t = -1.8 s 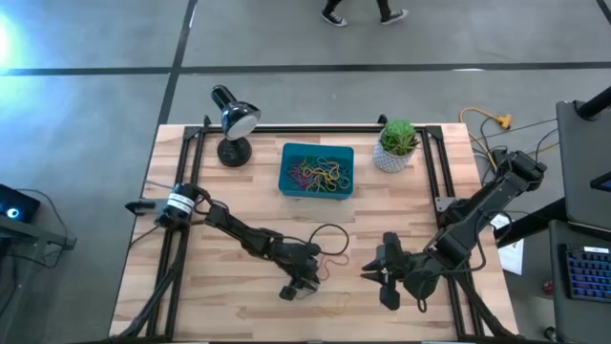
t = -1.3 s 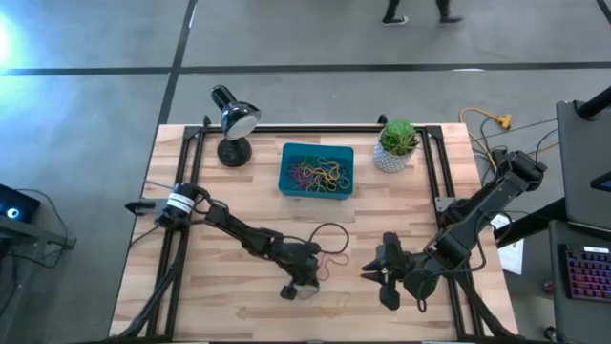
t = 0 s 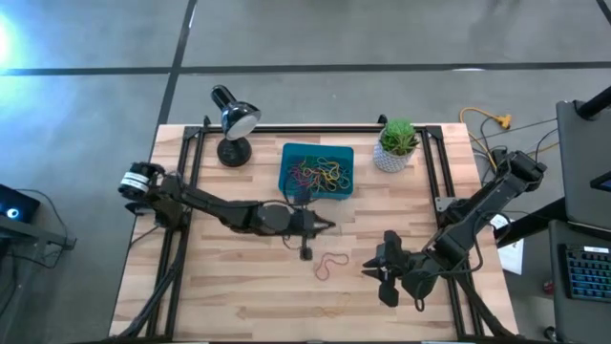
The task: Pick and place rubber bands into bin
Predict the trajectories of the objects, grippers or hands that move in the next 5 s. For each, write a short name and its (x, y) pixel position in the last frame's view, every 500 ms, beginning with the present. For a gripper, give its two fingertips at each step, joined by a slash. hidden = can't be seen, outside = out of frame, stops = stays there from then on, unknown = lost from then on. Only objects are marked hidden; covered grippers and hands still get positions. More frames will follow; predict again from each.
pale blue rubber band: (331, 232) hidden hidden hidden hidden hidden hidden hidden (310, 175) stops
robot's left gripper: (336, 226)/(336, 226) (328, 177)/(328, 177) (317, 160)/(317, 160) (317, 164)/(317, 164) (316, 168)/(317, 169) (316, 164)/(318, 170) (323, 154)/(325, 160) (320, 200)/(320, 206) (315, 237)/(314, 243) (300, 249)/(297, 256) (284, 254)/(282, 260)
robot's right gripper: (362, 271)/(363, 267) (361, 267)/(362, 263) (361, 265)/(362, 261) (360, 264)/(361, 260) (360, 264)/(361, 260) (360, 262)/(360, 258) (359, 262)/(360, 258) (351, 266)/(352, 262) (345, 271)/(347, 263) (348, 267)/(350, 256) (342, 270)/(344, 259)

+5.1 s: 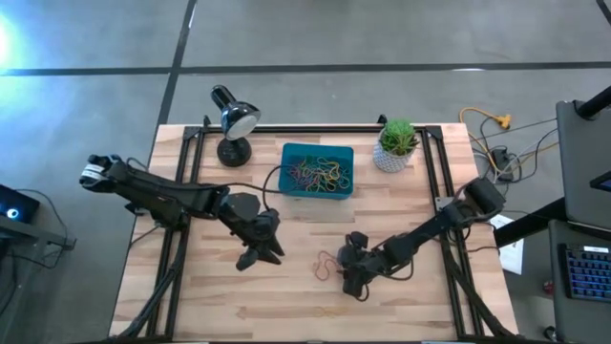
red rubber band: (327, 266) (323, 266) (321, 267) (322, 264) (323, 262) (323, 245) (323, 221) (322, 203) (321, 185) (322, 177) (323, 177)
robot's left gripper: (283, 256)/(281, 262) (281, 256)/(279, 262) (279, 257)/(278, 263) (281, 255)/(279, 261) (282, 252)/(281, 258) (284, 250)/(283, 257) (284, 250)/(283, 257) (284, 250)/(283, 257) (285, 248)/(285, 254) (287, 246)/(287, 252) (288, 243)/(287, 250)
robot's right gripper: (340, 272)/(342, 260) (330, 275)/(331, 265) (331, 270)/(332, 265) (331, 263)/(331, 263) (336, 245)/(336, 245) (332, 223)/(332, 223) (328, 192)/(328, 192) (332, 161)/(332, 161) (333, 156)/(333, 156) (331, 162)/(332, 159) (328, 165)/(333, 156)

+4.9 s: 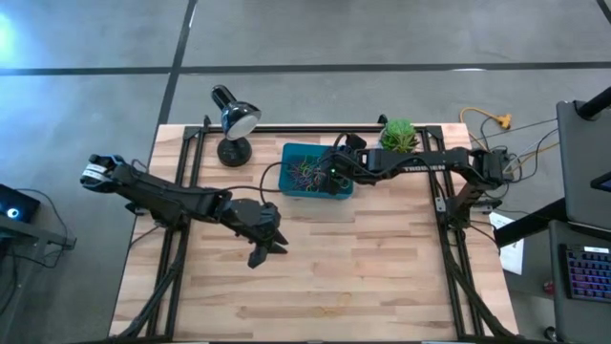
yellow rubber band: (333, 307) (333, 307) (333, 307) (333, 307) (333, 307) (333, 307) (333, 307) (333, 307) (332, 307) (347, 303) (359, 290)
robot's left gripper: (288, 245)/(287, 251) (287, 243)/(286, 250) (296, 234)/(296, 241) (303, 237)/(303, 244) (315, 261)/(312, 268) (317, 292)/(314, 298) (302, 295)/(300, 302) (287, 283)/(285, 290) (284, 281)/(282, 288) (280, 288)/(278, 295) (284, 282)/(282, 290)
robot's right gripper: (329, 164)/(334, 156) (321, 169)/(324, 159) (330, 211)/(331, 202) (350, 271)/(349, 262) (359, 285)/(359, 277) (381, 299)/(380, 293) (363, 295)/(362, 289) (347, 295)/(345, 286) (343, 295)/(342, 288) (353, 305)/(353, 304) (363, 279)/(363, 279)

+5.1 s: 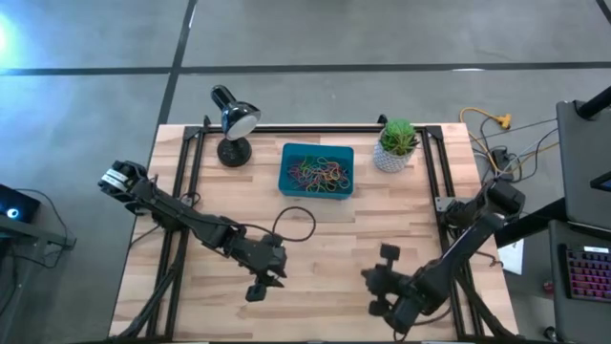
yellow rubber band: (360, 285) (347, 246) (335, 209) (320, 182) (314, 173) stops
robot's left gripper: (285, 280)/(283, 287) (289, 274)/(287, 281) (286, 260)/(286, 268) (282, 254)/(281, 263) (281, 254)/(280, 262) (281, 254)/(281, 262) (282, 252)/(282, 261) (286, 248)/(285, 256) (308, 211)/(309, 221) (304, 201)/(305, 210) (303, 200)/(305, 209)
robot's right gripper: (361, 273)/(361, 273) (346, 232)/(346, 232) (340, 192)/(340, 192) (328, 161)/(328, 161) (324, 147)/(324, 147) (326, 149)/(326, 149) (326, 150)/(327, 149) (319, 161)/(323, 154) (330, 182)/(331, 172) (377, 156)/(378, 148) (411, 132)/(411, 127)

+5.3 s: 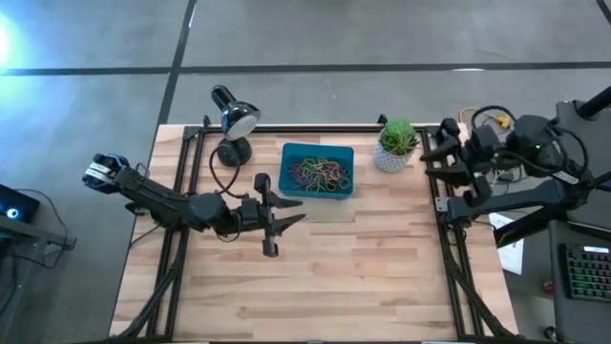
robot's left gripper: (304, 201)/(305, 210) (273, 193)/(274, 202) (262, 206)/(261, 215) (271, 196)/(270, 204) (273, 189)/(271, 198) (270, 192)/(268, 200) (269, 204)/(265, 212) (262, 192)/(260, 200) (246, 206)/(243, 214) (238, 208)/(236, 216) (234, 208)/(231, 216)
robot's right gripper: (421, 168)/(416, 158) (407, 196)/(404, 186) (421, 219)/(416, 209) (429, 224)/(423, 214) (425, 234)/(419, 225) (413, 241)/(407, 233) (413, 243)/(407, 235) (415, 242)/(408, 235) (408, 232)/(402, 224) stops

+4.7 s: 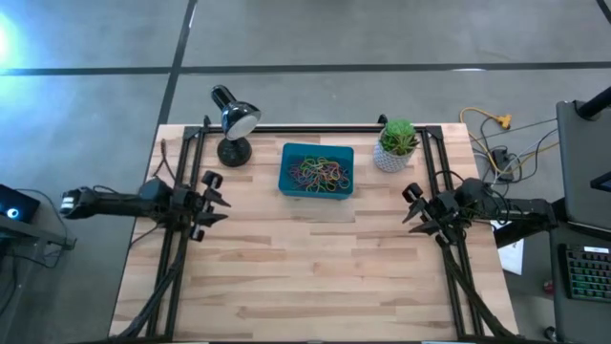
robot's left gripper: (236, 208)/(233, 216) (233, 209)/(230, 217) (236, 211)/(233, 219) (241, 217)/(238, 224) (243, 217)/(240, 225) stops
robot's right gripper: (407, 231)/(402, 223) (407, 230)/(402, 223) (407, 230)/(402, 223) (390, 219)/(387, 213) (383, 207)/(383, 201) stops

